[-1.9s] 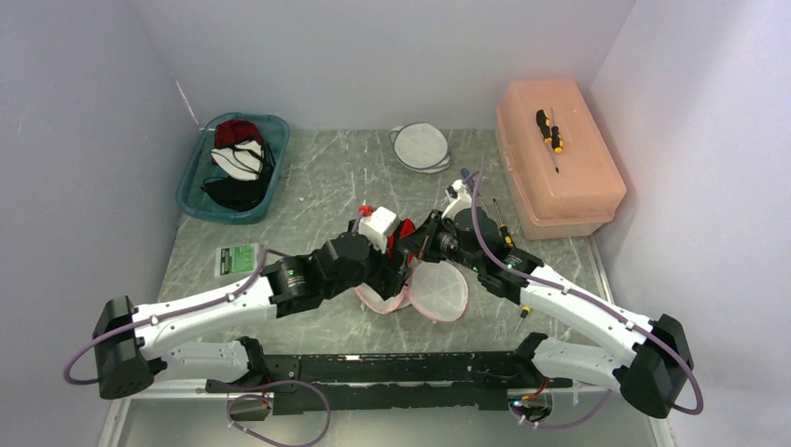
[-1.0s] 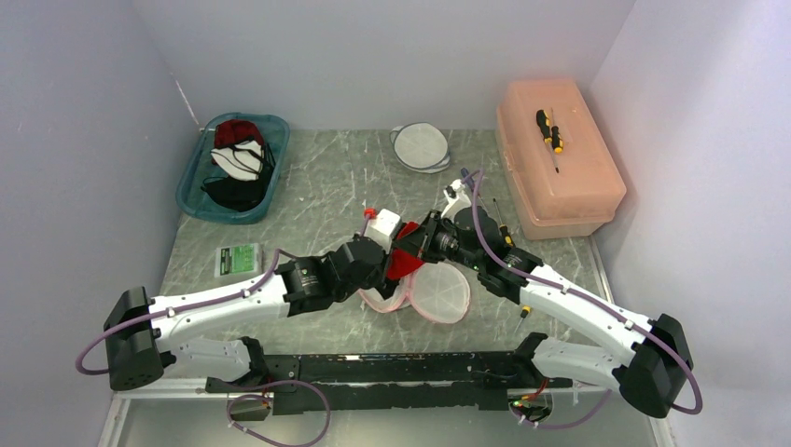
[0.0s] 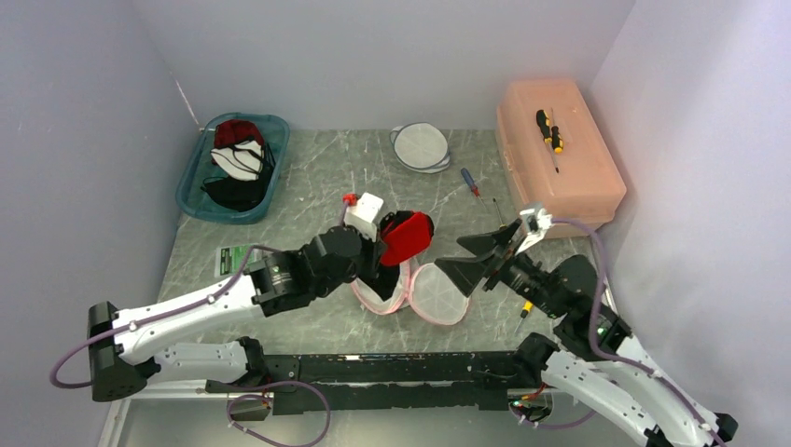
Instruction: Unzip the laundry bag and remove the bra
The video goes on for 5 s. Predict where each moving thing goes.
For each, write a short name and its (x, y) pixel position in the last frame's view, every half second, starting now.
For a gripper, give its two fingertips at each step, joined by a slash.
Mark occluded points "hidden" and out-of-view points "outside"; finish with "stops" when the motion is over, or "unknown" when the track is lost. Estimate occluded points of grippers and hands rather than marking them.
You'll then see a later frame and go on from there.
red bra: (403, 240) (308, 150) (266, 139) (239, 150) (217, 162) (219, 175) (213, 178) stops
robot's left gripper: (386, 244)/(386, 244) (294, 146)/(294, 146) (205, 145)/(205, 145) (200, 156)/(200, 155) (209, 176)/(211, 171) (202, 194)/(212, 164) (286, 174)/(311, 158) (331, 259)/(356, 252) (337, 260)/(351, 256) (339, 261)/(353, 256) (359, 260)/(376, 256)
robot's right gripper: (436, 258)/(456, 238) (418, 282)/(437, 265) (413, 295)/(432, 279) (422, 287)/(445, 275) (423, 284)/(447, 273) (421, 278)/(446, 267) (415, 267)/(440, 257) (370, 269)/(394, 263) (354, 266)/(375, 265) (366, 264)/(367, 264) (384, 270)/(384, 270)

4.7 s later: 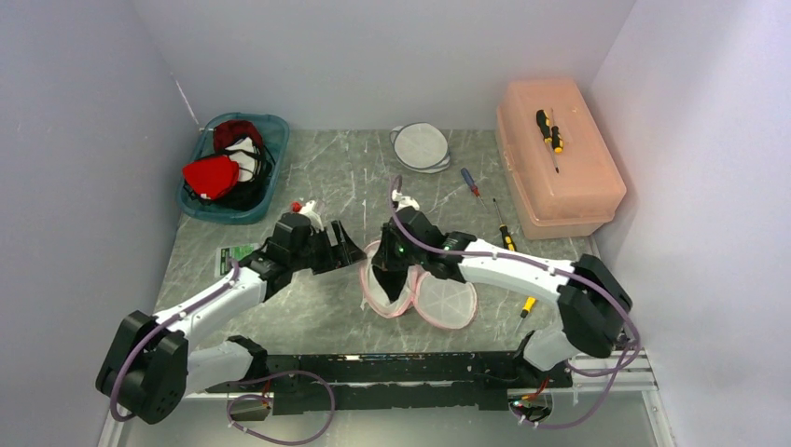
black bra: (389, 275) (396, 280) (395, 278) (392, 270) (395, 256) (398, 243) (396, 238) (391, 217) (384, 190) (320, 100) (227, 78)
robot's left gripper: (343, 262)/(365, 255) (375, 263)/(375, 263) (364, 264)/(364, 264) (345, 254)/(365, 251) (334, 210)/(358, 219) (361, 204)/(383, 231) (379, 217)/(403, 244) (381, 217)/(391, 226) (382, 208)/(382, 209) (293, 81)/(294, 81) (205, 79)/(206, 79)
robot's right gripper: (375, 261)/(376, 261) (386, 272)/(387, 272) (390, 274)/(391, 274) (402, 255)/(402, 255) (409, 221)/(409, 221) (405, 216)/(406, 216) (396, 205)/(396, 205) (395, 206)/(395, 206) (391, 210)/(417, 207) (455, 241)/(478, 219) (427, 268)/(449, 253)

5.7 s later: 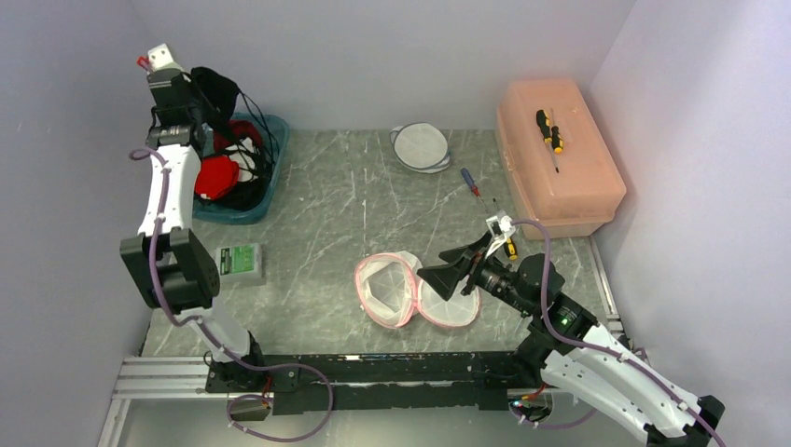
black bra: (219, 101) (232, 142) (232, 148) (231, 157) stops
robot's left gripper: (203, 103)/(204, 103) (221, 148)/(225, 145) (210, 156)/(236, 135) (362, 180)/(396, 193) (359, 249)/(388, 262) (411, 272)/(431, 303) (440, 291)/(447, 324) (354, 261)/(384, 272) (341, 281)/(367, 278) (361, 282)/(366, 282) (342, 262)/(370, 262)
robot's right gripper: (418, 269)/(439, 254) (419, 270)/(439, 254) (426, 264)/(451, 253) (453, 251)/(484, 259) (471, 274)/(498, 291) (474, 258)/(501, 279) (482, 247)/(510, 267) (437, 277)/(460, 281) (408, 293)/(432, 290) (416, 289)/(418, 289) (420, 268)/(421, 267)

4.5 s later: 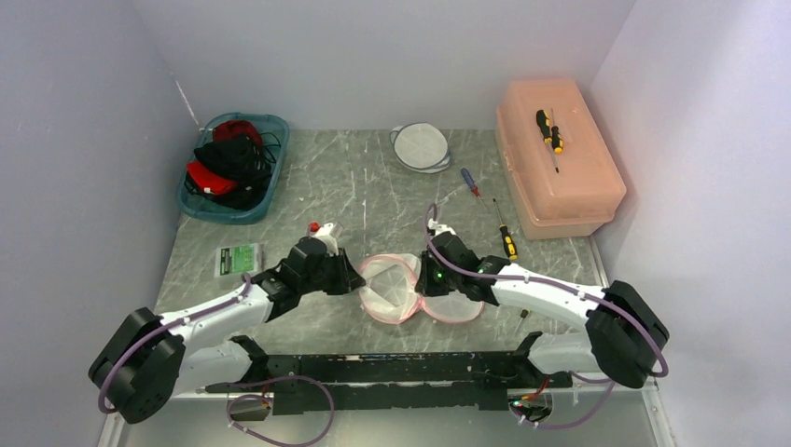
robot's left gripper: (362, 281)/(364, 281) (340, 264)/(369, 264) (329, 271)/(354, 269) (348, 268)/(359, 267) (342, 262)/(363, 261) (352, 276)/(373, 276) (367, 276)/(372, 276) (369, 260)/(369, 260) (361, 266)/(361, 266) (358, 273)/(358, 273) (351, 270)/(351, 270)
robot's right gripper: (417, 288)/(417, 288) (421, 269)/(421, 269) (411, 285)/(430, 283) (409, 290)/(419, 289) (427, 277)/(427, 276) (438, 279)/(438, 279) (434, 280)/(435, 280) (443, 264)/(444, 264) (445, 266)/(446, 266) (431, 269)/(460, 266) (450, 277)/(473, 291)

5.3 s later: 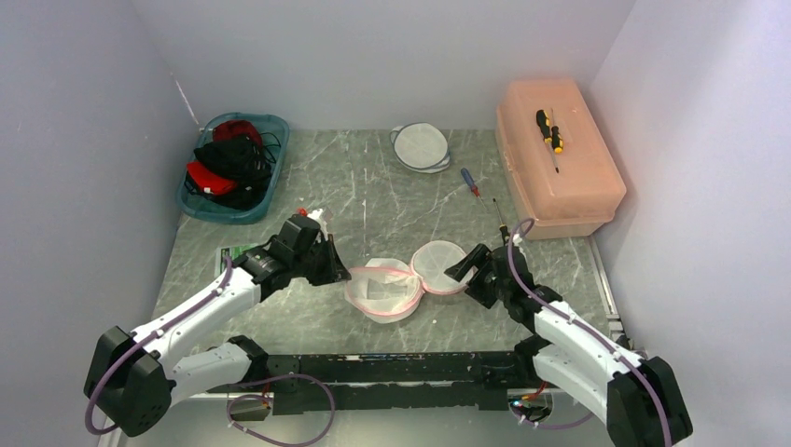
robot's left gripper: (349, 276)/(349, 276) (348, 281)/(348, 281) (352, 277)/(352, 277) (348, 261)/(377, 253) (384, 250)/(403, 225) (418, 237)/(439, 210) (424, 236)/(424, 236) (411, 238)/(411, 238) (396, 261)/(396, 261) (376, 274)/(381, 273) (373, 286)/(385, 286)
robot's right gripper: (448, 271)/(467, 289) (457, 269)/(460, 275) (464, 246)/(465, 246) (452, 254)/(453, 254) (453, 250)/(454, 250) (451, 250)/(452, 250) (441, 259)/(453, 255) (421, 269)/(457, 254) (424, 269)/(454, 265) (416, 277)/(443, 273) (420, 291)/(433, 288)

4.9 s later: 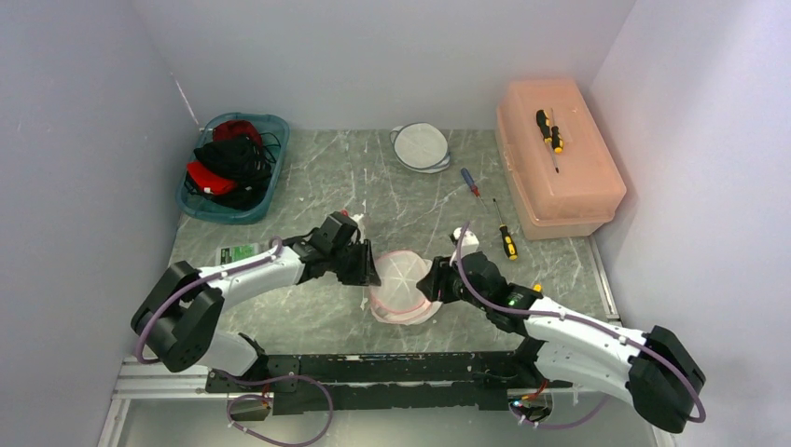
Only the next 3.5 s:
robot's left gripper: (373, 283)/(380, 283) (358, 279)/(382, 281) (381, 269)/(396, 271) (382, 288)/(396, 290) (372, 281)/(387, 283) (331, 255)/(359, 256) (283, 238)/(321, 232) (274, 242)/(312, 237)
robot's right gripper: (418, 284)/(432, 281) (420, 289)/(435, 286) (412, 274)/(428, 271) (411, 290)/(427, 288) (415, 288)/(431, 284) (440, 254)/(469, 251) (475, 226)/(508, 242) (466, 225)/(501, 234)

